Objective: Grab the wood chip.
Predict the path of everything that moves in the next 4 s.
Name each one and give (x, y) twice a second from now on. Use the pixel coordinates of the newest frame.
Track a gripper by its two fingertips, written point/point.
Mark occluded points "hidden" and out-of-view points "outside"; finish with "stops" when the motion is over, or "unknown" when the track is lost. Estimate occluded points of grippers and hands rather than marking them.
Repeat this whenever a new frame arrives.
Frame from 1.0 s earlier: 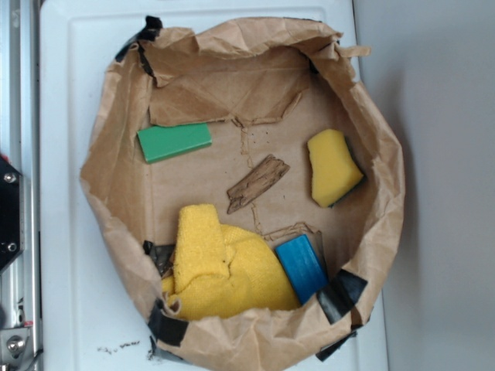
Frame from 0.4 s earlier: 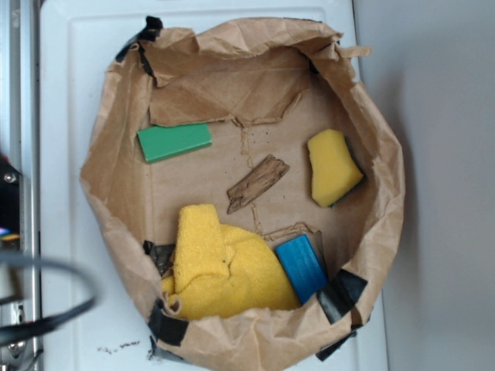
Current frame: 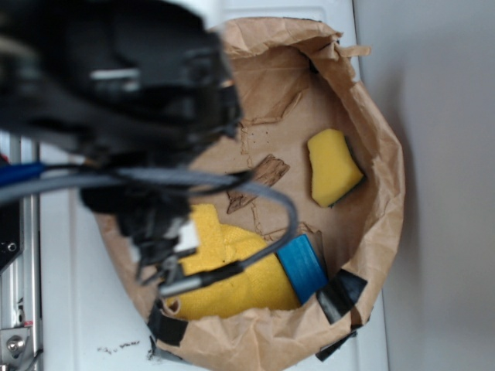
black robot gripper: (176, 228)/(172, 131) (203, 221)/(199, 131) (251, 215)/(246, 139) (258, 216)/(252, 142) (268, 218)/(261, 147) (275, 218)/(266, 151) (251, 220)/(243, 158) (261, 208)/(253, 163) (286, 176)/(278, 147)

